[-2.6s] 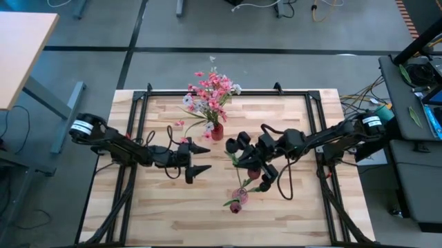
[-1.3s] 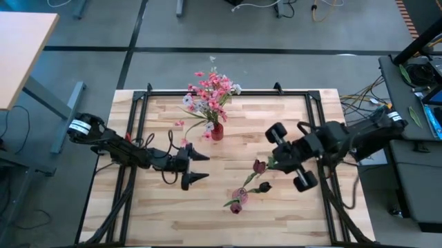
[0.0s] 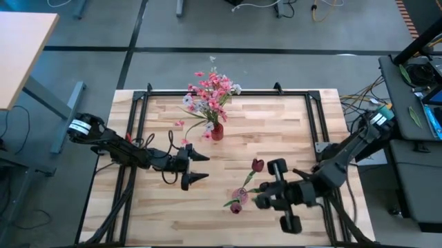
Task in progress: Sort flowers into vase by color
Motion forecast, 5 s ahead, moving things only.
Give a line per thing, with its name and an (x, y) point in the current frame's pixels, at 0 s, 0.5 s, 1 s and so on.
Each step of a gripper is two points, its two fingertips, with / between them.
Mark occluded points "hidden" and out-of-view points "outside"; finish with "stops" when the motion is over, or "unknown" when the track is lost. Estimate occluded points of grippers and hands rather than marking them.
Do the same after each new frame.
black tulip with long stem: (262, 200) (253, 191) (243, 182) (247, 182) (254, 184) (261, 187) (263, 192) (265, 196) (265, 199) (250, 197) (246, 197)
pink glass vase: (240, 196) (238, 197) (236, 198) (232, 198) (228, 198) (223, 198) stops
dark red tulip: (253, 174) (251, 174) (249, 175) (244, 175) (238, 175) (231, 176) stops
black tulip: (258, 189) (255, 191) (252, 193) (247, 193) (242, 192) (236, 192) stops
mauve tulip: (235, 205) (230, 204) (225, 203) (221, 203) (216, 204) (211, 205) stops
robot's left gripper: (210, 160)/(209, 175) (210, 160)/(209, 175) (211, 157)/(211, 172) (211, 161)/(210, 177) (210, 171)/(210, 187) (216, 179)/(216, 197) (215, 184)/(217, 202) (218, 184)/(222, 202) (221, 183)/(225, 201) stops
robot's right gripper: (256, 201)/(256, 201) (253, 186)/(253, 186) (240, 183)/(240, 183) (240, 180)/(240, 180) (251, 180)/(251, 180) (259, 189)/(259, 189) (262, 195)/(262, 195) (265, 199)/(264, 199) (264, 200)/(264, 199) (250, 201)/(250, 201) (250, 200)/(250, 200)

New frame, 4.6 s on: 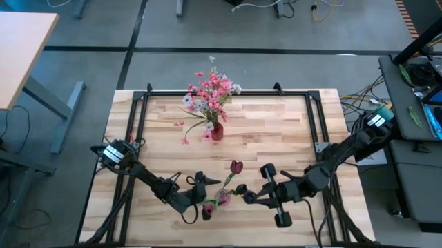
black tulip with long stem: (246, 197) (246, 197) (247, 195) (244, 195) (237, 193) (229, 188) (222, 190) (220, 192) stops
black tulip: (236, 192) (236, 192) (236, 192) (236, 191) (234, 189) (232, 185) (231, 182) stops
mauve tulip: (211, 205) (211, 205) (211, 205) (211, 205) (211, 205) (211, 204) (210, 200) (209, 196) stops
robot's right gripper: (250, 201)/(249, 200) (250, 200)/(250, 200) (249, 199)/(249, 198) (246, 197)/(246, 196) (234, 201)/(234, 200) (225, 188)/(225, 188) (221, 189)/(221, 189) (219, 191)/(219, 187) (227, 198)/(231, 183) (230, 205)/(234, 190) (233, 208)/(237, 194)

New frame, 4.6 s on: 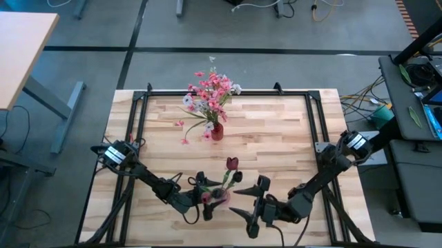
robot's left gripper: (223, 184)/(226, 199) (223, 184)/(227, 200) (222, 181)/(226, 199) (205, 180)/(208, 199) (178, 172)/(181, 190) (189, 170)/(189, 171) (190, 160)/(190, 160) (181, 149)/(181, 149) (177, 150)/(177, 150) stops
robot's right gripper: (230, 206)/(234, 191) (234, 208)/(238, 194) (242, 213)/(246, 198) (253, 214)/(258, 200) (281, 198)/(282, 183) (290, 172)/(290, 163) (289, 164)/(289, 163) (283, 158)/(283, 158) (288, 151)/(288, 151) (292, 147)/(292, 147) (287, 152)/(287, 152)

